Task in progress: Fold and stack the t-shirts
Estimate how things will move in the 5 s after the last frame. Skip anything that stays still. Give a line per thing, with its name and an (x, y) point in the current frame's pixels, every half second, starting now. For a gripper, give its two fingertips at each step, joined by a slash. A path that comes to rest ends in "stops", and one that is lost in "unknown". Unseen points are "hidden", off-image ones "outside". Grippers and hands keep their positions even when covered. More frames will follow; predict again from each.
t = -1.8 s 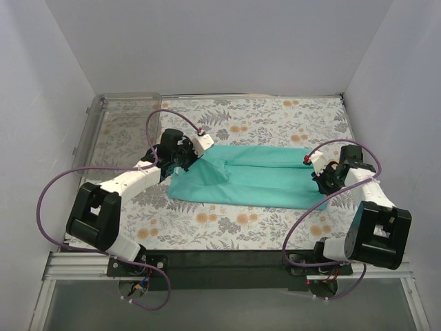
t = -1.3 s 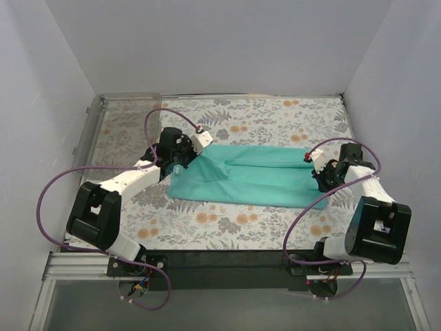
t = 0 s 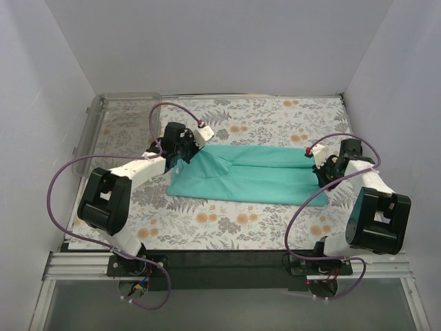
robot's left gripper: (196, 149)/(197, 151) (194, 149)/(195, 151) (193, 149)/(195, 151) (186, 131)/(198, 140) (163, 164)/(184, 162) (171, 194)/(187, 183) (170, 194)/(185, 183) (169, 201)/(183, 186) (169, 204)/(182, 188) stops
robot's right gripper: (320, 186)/(321, 185) (319, 184)/(321, 183) (319, 181)/(321, 180) (315, 166)/(327, 158) (296, 180)/(306, 170) (297, 177)/(308, 168) (279, 145)/(285, 135) (227, 144)/(234, 132) (225, 145)/(233, 136) (223, 152)/(227, 146) (225, 152)/(226, 150)

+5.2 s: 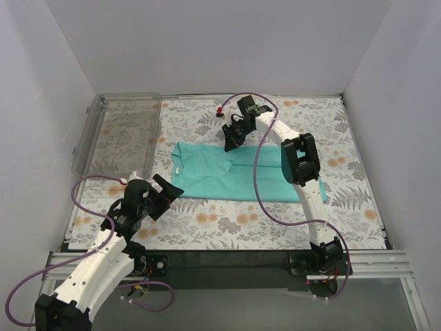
teal t-shirt: (247, 172) (260, 161) (271, 155) (275, 154) (271, 155) (263, 156) (256, 158) (233, 161) stops
robot's left gripper: (168, 205)/(182, 190) (169, 206)/(182, 190) (176, 202)/(189, 188) (214, 185)/(223, 173) (241, 170)/(247, 162) (244, 164)/(246, 162) (225, 164)/(226, 162) (197, 162)/(199, 160) (187, 147)/(201, 144) (223, 190)/(235, 209) (243, 213)/(254, 231)
robot's right gripper: (225, 151)/(226, 150) (242, 138)/(243, 137) (267, 125)/(272, 125) (299, 124)/(315, 117) (303, 167)/(319, 160) (305, 167)/(320, 161) (305, 167)/(319, 160) (304, 167)/(318, 159) (302, 181)/(313, 166) (304, 196)/(303, 176) (297, 199)/(295, 182)

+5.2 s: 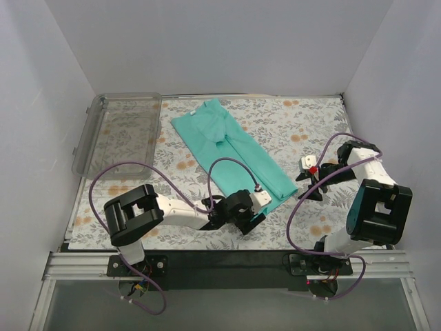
teal t-shirt: (233, 161) (233, 161) (233, 160) (234, 159) (232, 162) (231, 164) (230, 167) (228, 169) (227, 165) (226, 159) (225, 154)
robot's left gripper: (247, 210)/(256, 225) (237, 212)/(248, 231) (248, 215)/(258, 234) (251, 215)/(255, 221) (244, 221)/(245, 223) (237, 226)/(238, 229) (234, 229)/(235, 231) (236, 229)/(237, 231) (231, 213)/(232, 215) (219, 188)/(221, 189) (208, 168)/(210, 169)
robot's right gripper: (298, 198)/(296, 182) (299, 197)/(297, 181) (301, 195)/(299, 180) (301, 196)/(299, 182) (296, 205)/(292, 191) (290, 216)/(284, 203) (284, 212)/(283, 210) (284, 204)/(283, 202) (277, 184)/(276, 182) (264, 160)/(264, 159) (252, 145)/(252, 143)

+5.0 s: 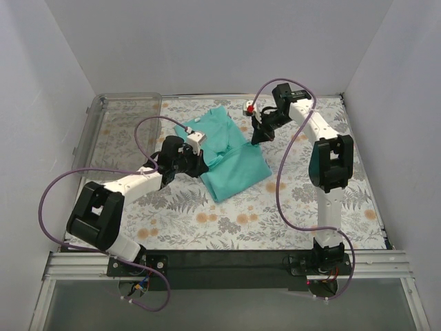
robot's left gripper: (207, 168)/(209, 169) (202, 163)/(204, 164) (199, 162)/(201, 163) (198, 162)/(200, 163) (196, 158)/(201, 159) (188, 127)/(204, 129) (207, 167)/(214, 167) (209, 166)/(216, 165) (200, 153)/(208, 151) (193, 141)/(206, 143) (214, 181)/(224, 193)
robot's right gripper: (251, 144)/(251, 143) (244, 142)/(244, 140) (242, 137)/(242, 136) (239, 137)/(240, 136) (238, 134)/(242, 128) (252, 129)/(258, 124) (253, 161)/(254, 160) (253, 165)/(254, 164) (254, 165)/(255, 164) (257, 159)/(259, 156) (271, 178)/(274, 162)

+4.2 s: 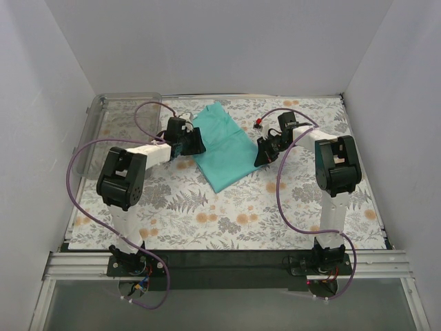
teal t-shirt: (221, 146) (221, 146) (221, 146) (220, 146) (219, 147) (218, 147) (222, 157) (227, 169) (233, 181) (234, 178) (232, 171)
robot's left gripper: (196, 150)/(205, 149) (211, 147)/(223, 159) (213, 183)/(223, 195) (214, 180)/(222, 189) (217, 184)/(220, 187) (218, 186)/(221, 189) (224, 201)/(225, 202) (237, 240)/(239, 242) (235, 225)/(237, 227) (220, 196)/(222, 197) (212, 177)/(214, 178)
robot's right gripper: (255, 165)/(255, 164) (265, 151)/(270, 143) (270, 179)/(272, 164) (270, 180)/(272, 165) (266, 171)/(263, 156) (262, 171)/(258, 160) (268, 178)/(267, 176) (289, 215)/(288, 213) (280, 185)/(280, 183) (267, 160)/(267, 158) (255, 145)/(255, 143)

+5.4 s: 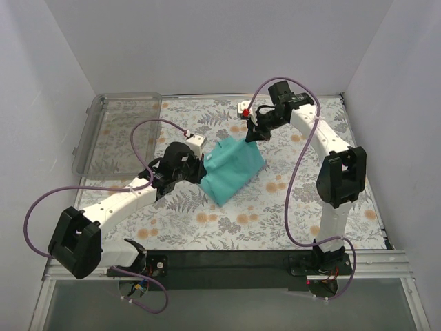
teal t-shirt: (230, 170) (228, 168) (226, 166) (224, 164) stops
robot's left gripper: (204, 171)/(206, 172) (198, 170)/(201, 171) (192, 170)/(195, 171) (190, 166)/(192, 166) (187, 166)/(189, 167) (184, 166)/(191, 167) (179, 149)/(193, 151) (196, 163)/(207, 166) (206, 169)/(215, 171) (206, 171)/(215, 172) (211, 172)/(220, 173)
robot's right gripper: (246, 141)/(246, 140) (238, 142)/(238, 140) (232, 141)/(232, 139) (228, 135)/(228, 134) (225, 135)/(226, 134) (225, 137)/(227, 133) (230, 135)/(238, 128) (231, 135)/(234, 130) (231, 163)/(232, 161) (228, 168)/(228, 167) (230, 167)/(230, 166)

